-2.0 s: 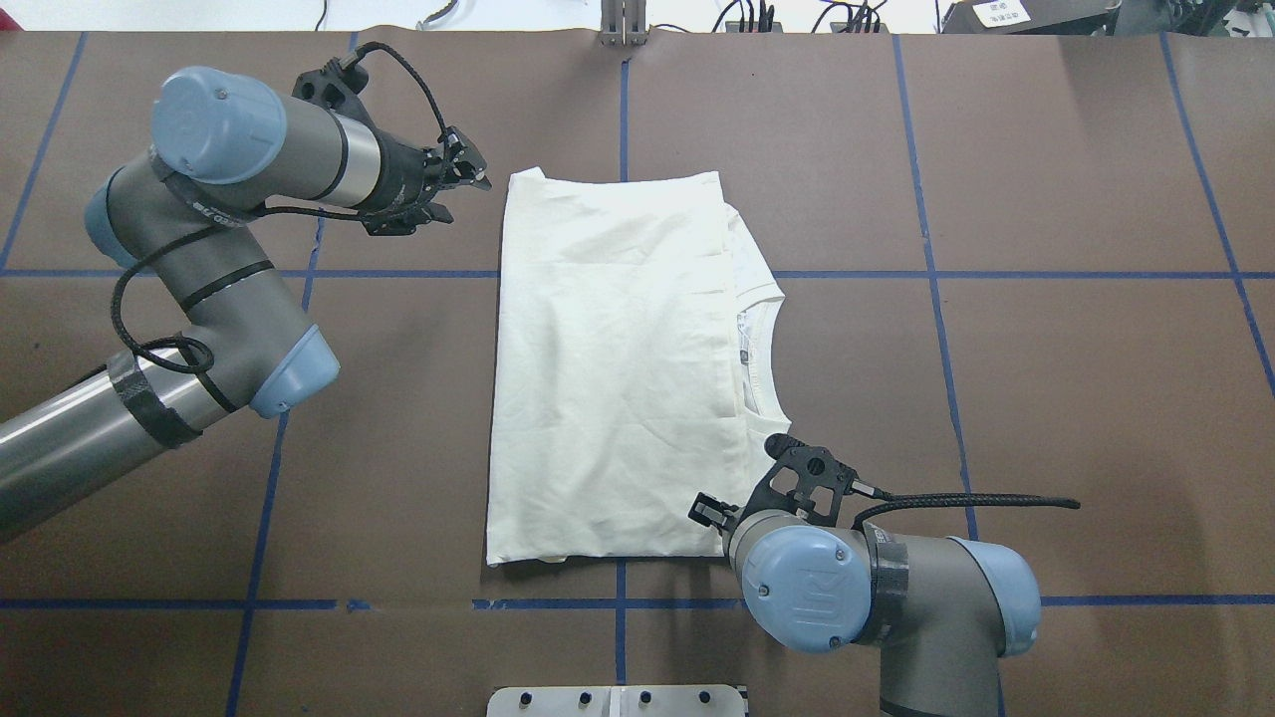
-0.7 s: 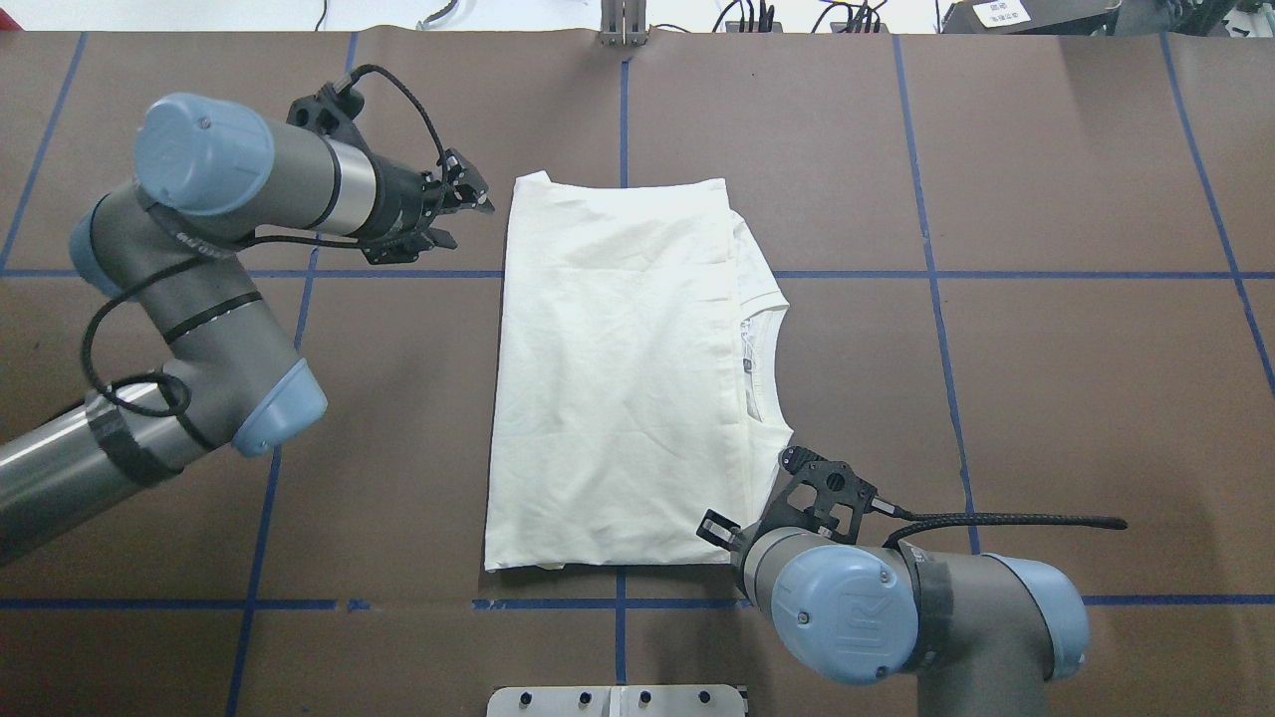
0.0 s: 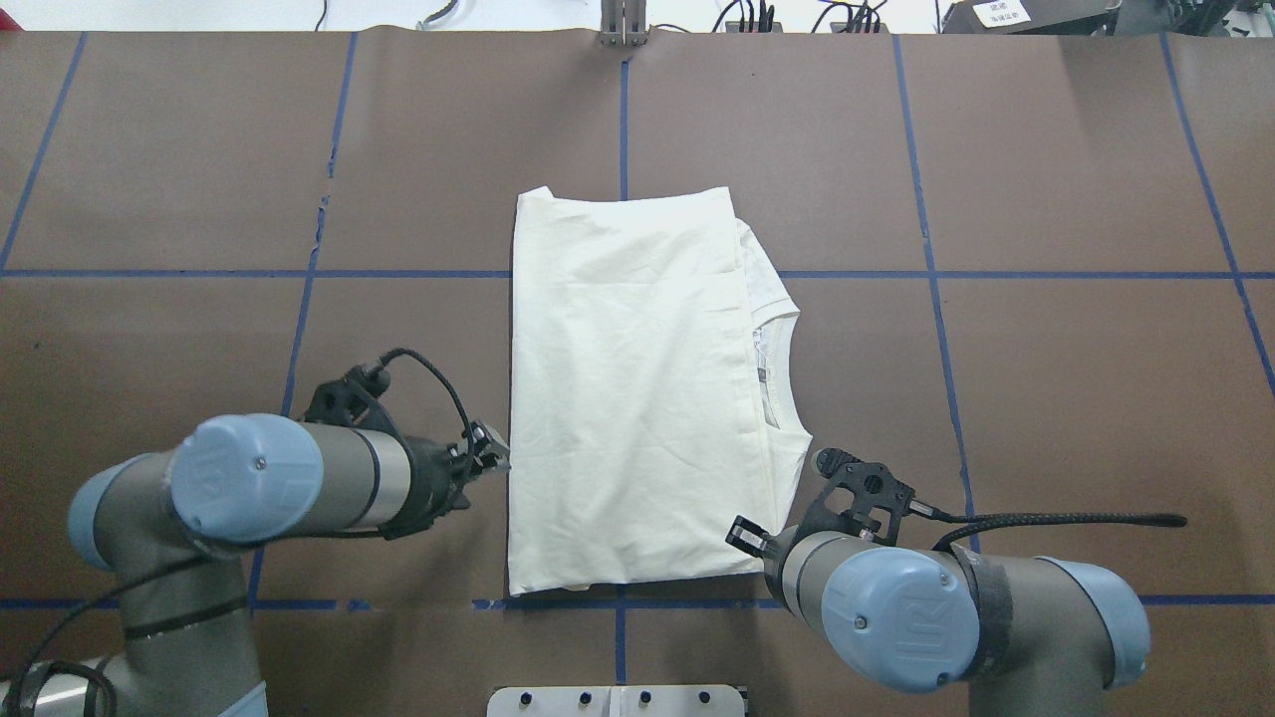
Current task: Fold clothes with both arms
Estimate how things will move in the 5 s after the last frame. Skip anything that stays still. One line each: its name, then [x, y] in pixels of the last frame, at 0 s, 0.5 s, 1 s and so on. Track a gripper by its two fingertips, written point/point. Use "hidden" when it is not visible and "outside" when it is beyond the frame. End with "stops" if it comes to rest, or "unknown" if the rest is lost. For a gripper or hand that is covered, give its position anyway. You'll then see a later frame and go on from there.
white T-shirt: [645, 396] [645, 396] [645, 396] [645, 399] [644, 409] [642, 420] [642, 410] [644, 383] [650, 358] [655, 343] [655, 337]
robot's left gripper: [468, 495]/[506, 462] [494, 575]/[533, 543] [502, 590]/[533, 566] [511, 591]/[527, 579] [520, 587]/[521, 586] [486, 599]/[488, 598] [507, 608]/[508, 606] [521, 485]/[522, 484] [508, 313]/[509, 313] [515, 270]/[516, 269] [518, 238]/[521, 236]
robot's right gripper: [767, 549]/[770, 550] [765, 550]/[768, 551] [764, 550]/[766, 551] [762, 549]/[764, 551] [763, 548]/[766, 550] [771, 558]/[774, 560] [757, 585]/[760, 587] [763, 506]/[766, 508] [762, 350]/[764, 352] [761, 305]/[763, 307] [761, 295]/[764, 297]

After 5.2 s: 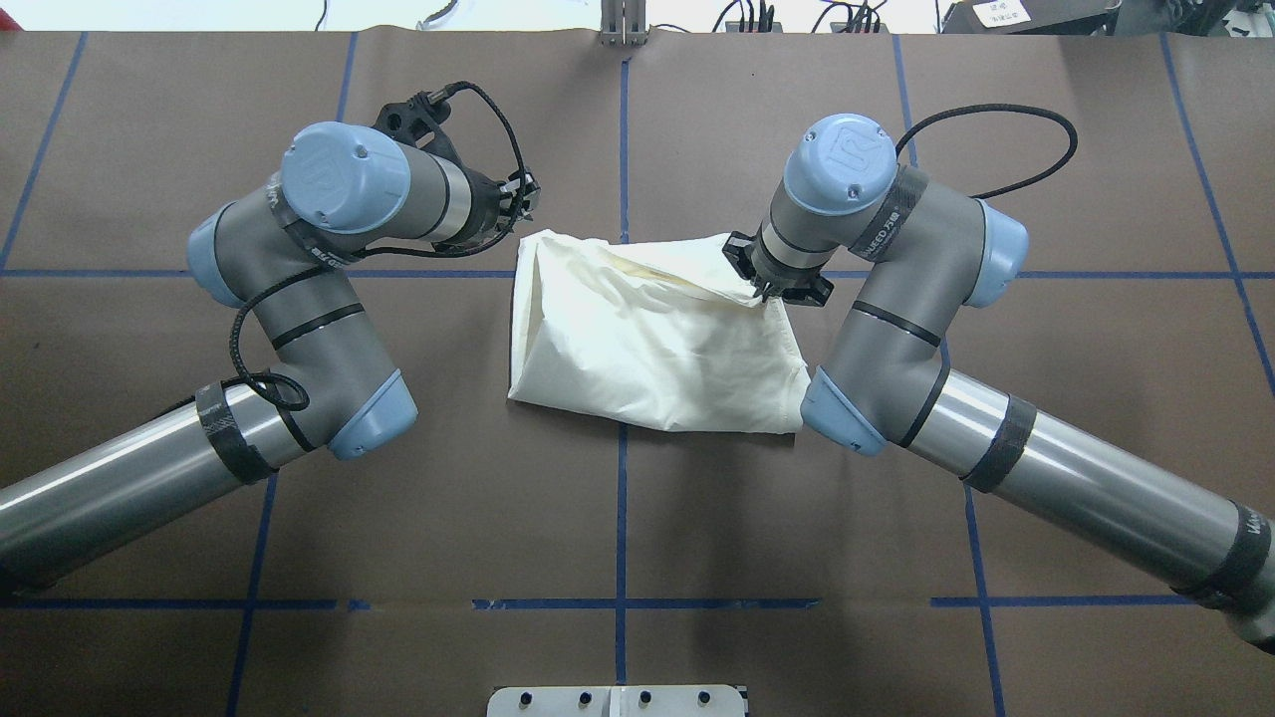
robot's left gripper: [510, 229]/[524, 220] [484, 263]/[499, 254] [519, 328]/[520, 328] [541, 351]/[541, 351] [540, 411]/[540, 411] [536, 468]/[536, 468] [579, 401]/[580, 401] [617, 382]/[618, 382] [572, 405]/[572, 405] [548, 440]/[548, 440] [519, 447]/[519, 447]
robot's right gripper: [762, 295]/[764, 297] [762, 292]/[764, 293] [762, 289]/[764, 291] [760, 287]/[762, 289] [758, 287]/[760, 288] [758, 286]/[761, 287] [759, 281]/[762, 282] [759, 280]/[761, 281] [759, 278]/[762, 279] [759, 277]/[763, 279] [740, 251]/[792, 280]

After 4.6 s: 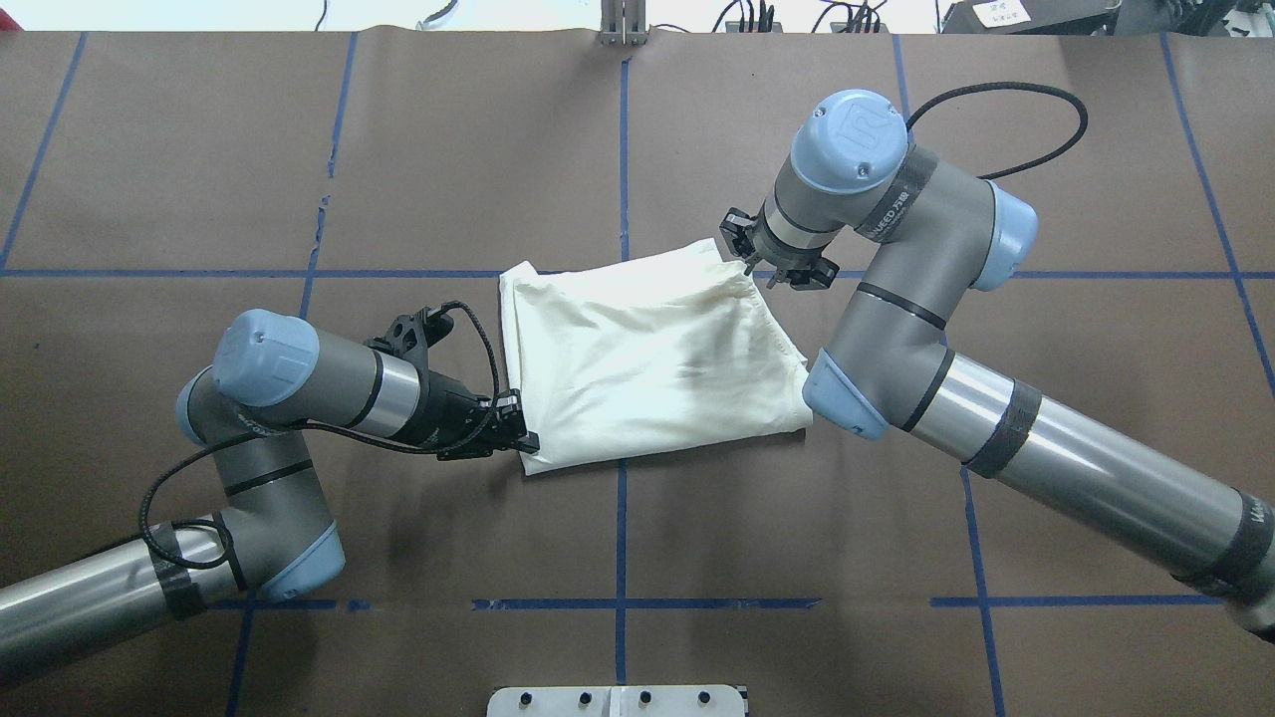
robot's left gripper: [539, 445]/[539, 445] [503, 449]/[503, 449] [399, 430]/[399, 430] [149, 379]/[149, 379] outside outside outside outside outside outside outside
robot's right gripper: [754, 273]/[768, 281] [741, 241]/[801, 276] [813, 230]/[881, 267] [1013, 231]/[1089, 251] [1266, 244]/outside outside outside outside outside outside outside

